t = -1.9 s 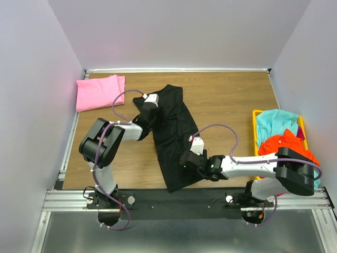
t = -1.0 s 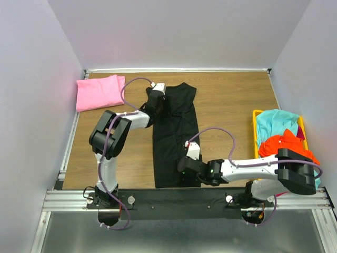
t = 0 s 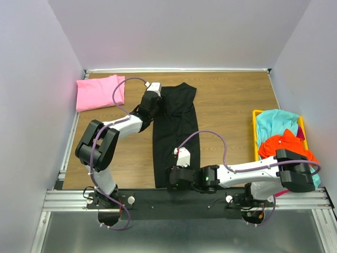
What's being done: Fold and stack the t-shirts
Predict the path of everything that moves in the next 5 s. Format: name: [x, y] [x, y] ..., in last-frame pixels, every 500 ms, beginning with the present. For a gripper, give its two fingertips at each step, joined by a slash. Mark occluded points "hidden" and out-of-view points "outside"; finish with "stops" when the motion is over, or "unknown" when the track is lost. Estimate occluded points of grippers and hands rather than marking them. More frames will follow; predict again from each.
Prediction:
robot's left gripper: [158, 108]/[168, 108] [152, 117]/[161, 117] [147, 131]/[157, 131] [147, 140]/[158, 139] [150, 148]/[160, 148] [150, 152]/[160, 152] [151, 154]/[161, 154] [155, 164]/[165, 165] [156, 178]/[164, 178] [161, 184]/[168, 185] [165, 187]/[165, 187]
robot's right gripper: [166, 183]/[180, 178] [166, 186]/[181, 180] [166, 181]/[181, 175] [185, 176]/[199, 174] [198, 176]/[209, 176] [195, 178]/[205, 178] [197, 180]/[198, 180] [200, 178]/[200, 178] stops

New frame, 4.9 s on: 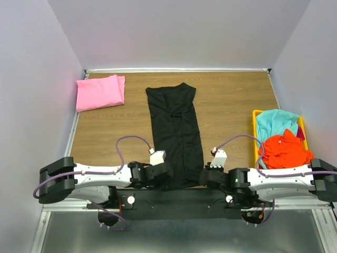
black t-shirt: [176, 135] [175, 133] [175, 128] [174, 124] [174, 120] [174, 115] [173, 111] stops
robot's left gripper: [165, 186]/[165, 186] [167, 181]/[167, 181] [170, 163]/[170, 163] [163, 144]/[163, 144] [158, 129]/[158, 129] [160, 123]/[160, 123] [149, 115]/[162, 110] [147, 112]/[161, 109] [150, 129]/[164, 127] [152, 135]/[166, 133] [154, 138]/[168, 137]
robot's right gripper: [203, 177]/[203, 177] [201, 172]/[201, 172] [201, 155]/[201, 155] [196, 134]/[196, 134] [191, 116]/[191, 116] [192, 111]/[192, 111] [180, 96]/[193, 95] [184, 96]/[199, 96] [196, 117]/[210, 118] [198, 127]/[209, 128] [201, 131]/[203, 131]

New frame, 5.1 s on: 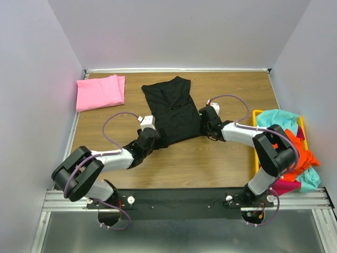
black t-shirt: [174, 112] [175, 112] [176, 112] [176, 112] [176, 114] [179, 119] [183, 124] [187, 127] [188, 127] [188, 126] [188, 124]
robot's left gripper: [154, 139]/[168, 138] [158, 141]/[168, 141] [161, 143]/[168, 143] [165, 144]/[165, 144] [163, 145]/[163, 145] [165, 137]/[165, 137] [170, 143]/[170, 143] [175, 147]/[175, 147] [178, 147]/[178, 147] [175, 141]/[175, 141] [166, 129]/[166, 129]
robot's right gripper: [201, 131]/[201, 131] [201, 132]/[201, 132] [201, 132]/[201, 132] [202, 133]/[202, 133] [201, 129]/[201, 129] [207, 126]/[207, 126] [212, 121]/[212, 121] [215, 117]/[215, 117] [214, 115]/[214, 115] [212, 110]/[212, 110] [204, 99]/[204, 99]

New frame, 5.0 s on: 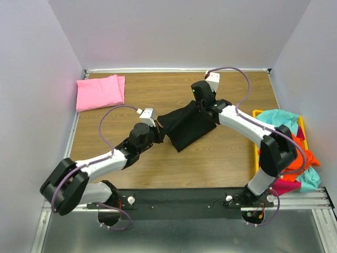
black t-shirt: [188, 124] [188, 117] [188, 117] [188, 117] [187, 116] [187, 116] [187, 116] [187, 116] [186, 115] [177, 112] [163, 107]
robot's left gripper: [167, 129]/[167, 129] [152, 114]/[165, 113] [151, 119]/[165, 118] [156, 121]/[169, 120] [159, 124]/[171, 124] [161, 123]/[172, 122] [165, 121]/[175, 120] [170, 120]/[170, 120] [167, 116]/[167, 116] [160, 106]/[160, 106] [148, 98]/[148, 98]
robot's right gripper: [204, 99]/[204, 99] [193, 88]/[204, 90] [194, 95]/[206, 96] [189, 109]/[198, 109] [187, 119]/[196, 119] [187, 118]/[196, 118] [187, 118]/[196, 118] [187, 119]/[196, 119] [189, 118]/[199, 118] [193, 104]/[207, 104] [200, 104]/[214, 104]

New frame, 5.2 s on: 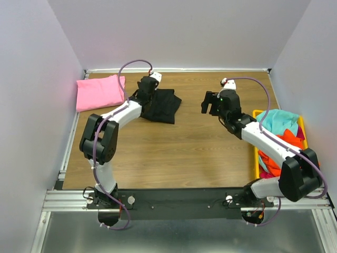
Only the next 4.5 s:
black t-shirt: [157, 105] [141, 98] [125, 91] [118, 88] [109, 85] [105, 85] [104, 87] [103, 90] stops
robot's left gripper: [142, 95]/[142, 95] [127, 85]/[127, 85] [111, 77]/[111, 77] [102, 74]/[102, 74] [92, 70]/[92, 70] [85, 71]/[85, 71] [85, 75]/[85, 75] [70, 79]/[85, 77] [69, 78]/[85, 72] [112, 98]/[129, 95]

